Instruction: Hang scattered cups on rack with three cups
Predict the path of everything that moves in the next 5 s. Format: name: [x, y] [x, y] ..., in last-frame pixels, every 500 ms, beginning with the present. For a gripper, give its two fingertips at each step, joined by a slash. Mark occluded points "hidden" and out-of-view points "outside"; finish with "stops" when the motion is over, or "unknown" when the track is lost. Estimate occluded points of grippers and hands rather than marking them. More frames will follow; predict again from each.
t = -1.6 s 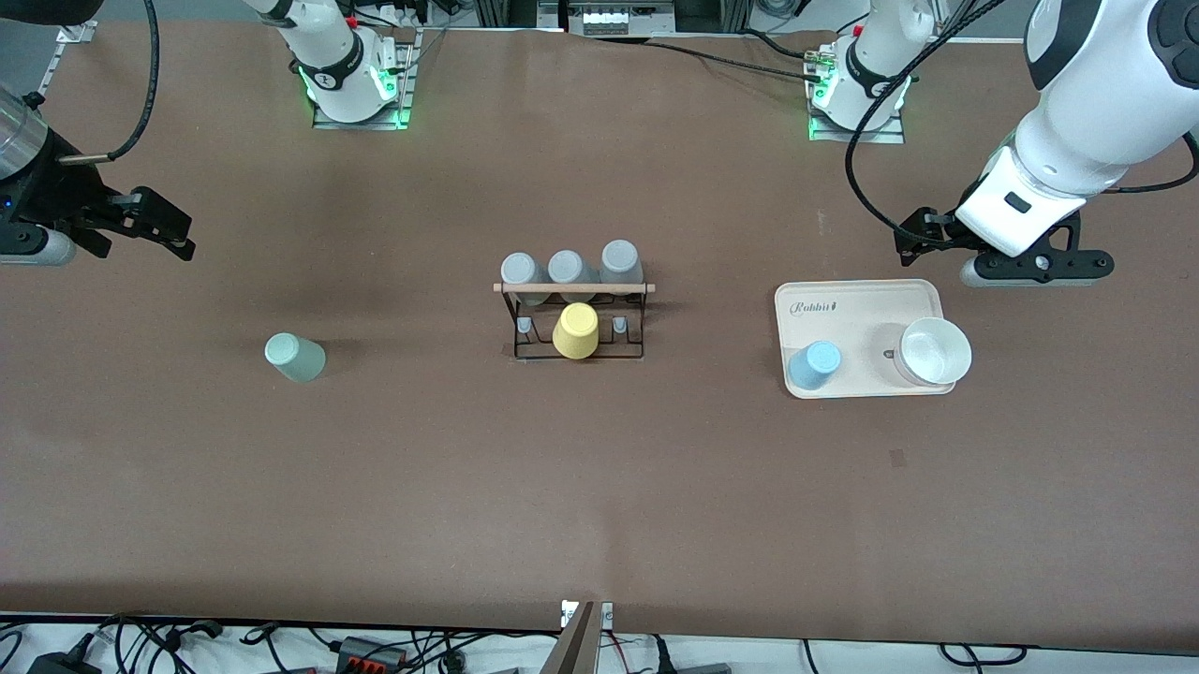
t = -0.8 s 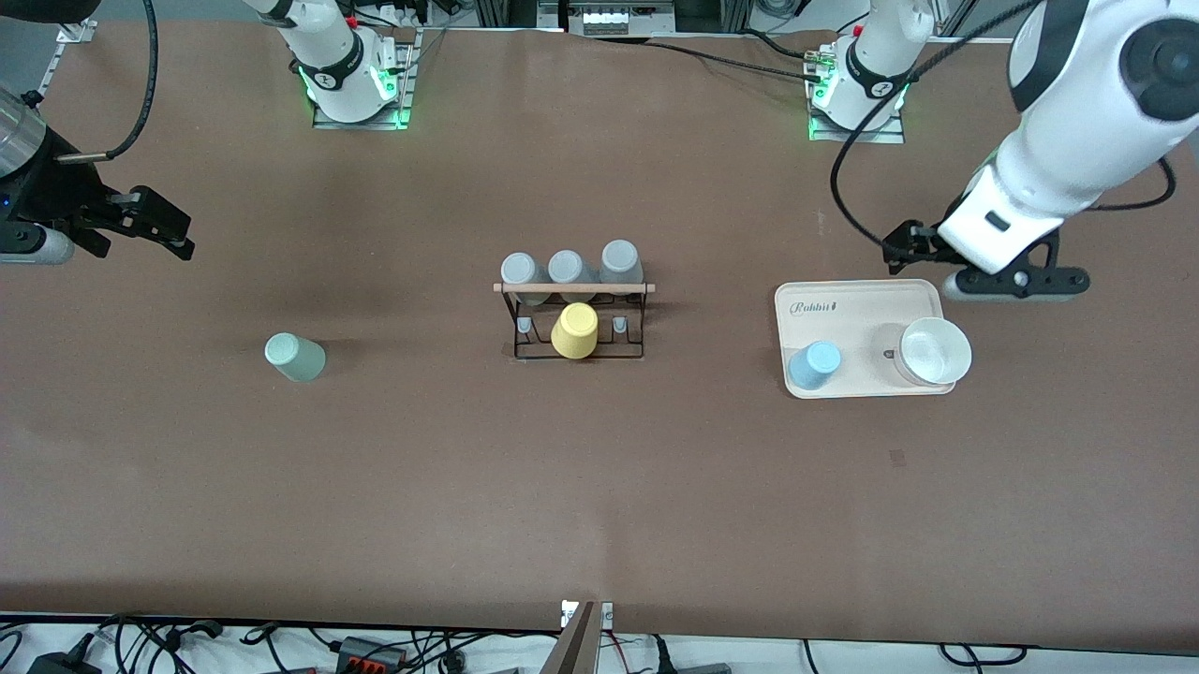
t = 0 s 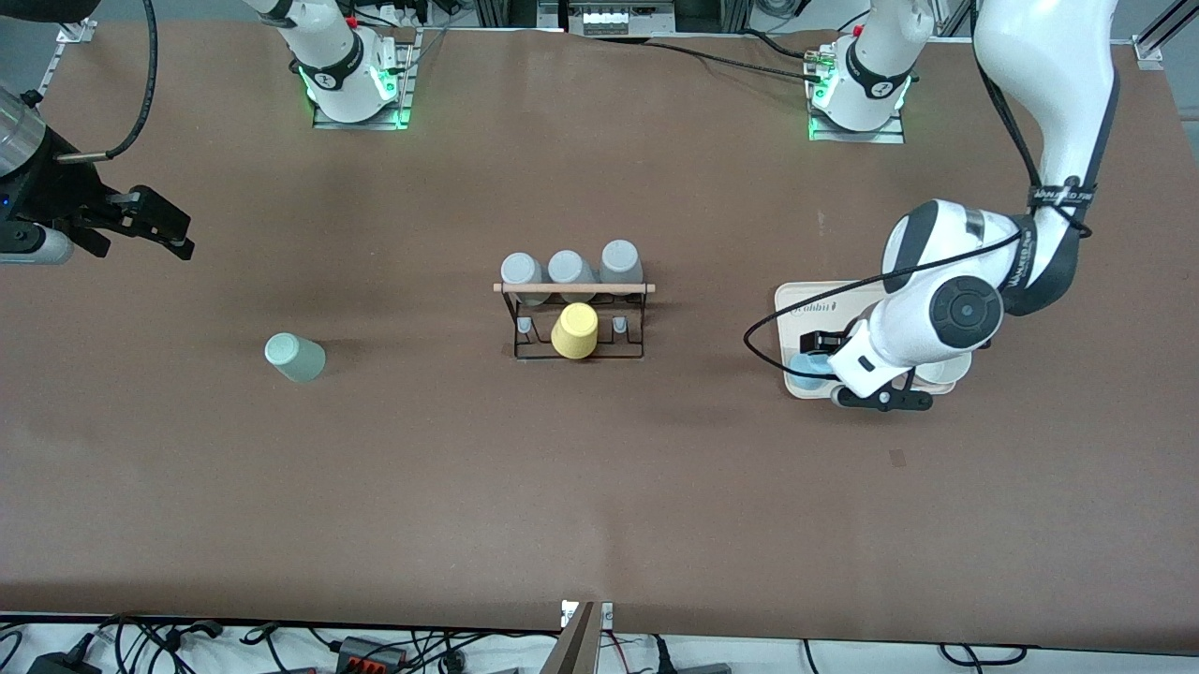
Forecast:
light blue cup: [813, 365] [813, 365] [813, 365] [812, 365] [789, 358] [700, 326] [638, 324] [626, 330] hidden [620, 333] [621, 333]
robot's left gripper: [811, 350]/[866, 352] [795, 357]/[847, 359] [792, 353]/[839, 356] [799, 357]/[833, 358] [780, 344]/[817, 344] [681, 317]/[718, 308] [624, 317]/[660, 305] [613, 318]/[649, 308] [609, 316]/[644, 308] [615, 330]/[656, 320] [747, 340]/[806, 325]
robot's right gripper: [109, 250]/[186, 253] [109, 250]/[186, 253] [109, 250]/[186, 253] [108, 250]/[185, 253] [109, 251]/[186, 254] [129, 267]/[203, 270] [152, 294]/[219, 298] [202, 342]/[257, 348] [242, 352]/[293, 356] [260, 346]/[309, 349] [267, 349]/[300, 350]

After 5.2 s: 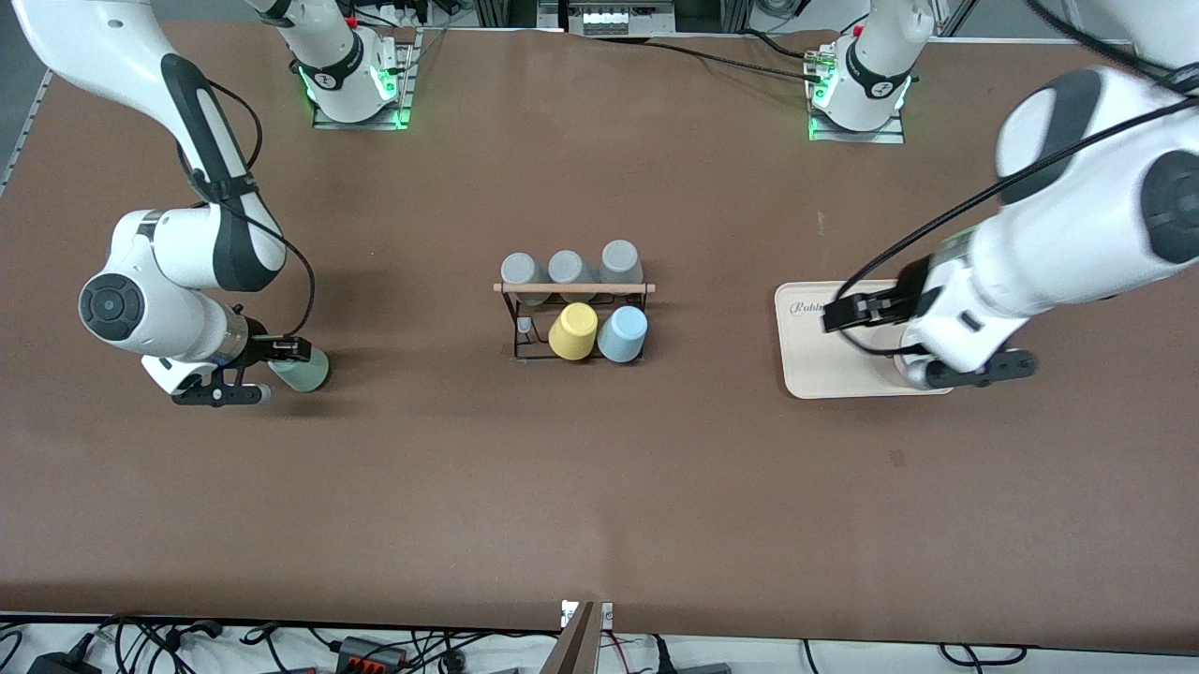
pale green cup: [298, 365] [357, 360] [434, 345] [491, 334] [519, 330] [531, 334] stops
robot's left gripper: [828, 323]/[891, 317] [884, 290]/[956, 283] [896, 282]/[970, 275] [925, 273]/[999, 271] stops
robot's right gripper: [269, 356]/[304, 356] [325, 348]/[364, 348] [409, 332]/[448, 334] [466, 313]/[505, 317] [493, 306]/[531, 311] [504, 320]/[540, 325] [501, 323]/[553, 329] [425, 341]/[484, 354] [250, 350]/[315, 363] [116, 312]/[187, 320] [106, 264]/[181, 270]

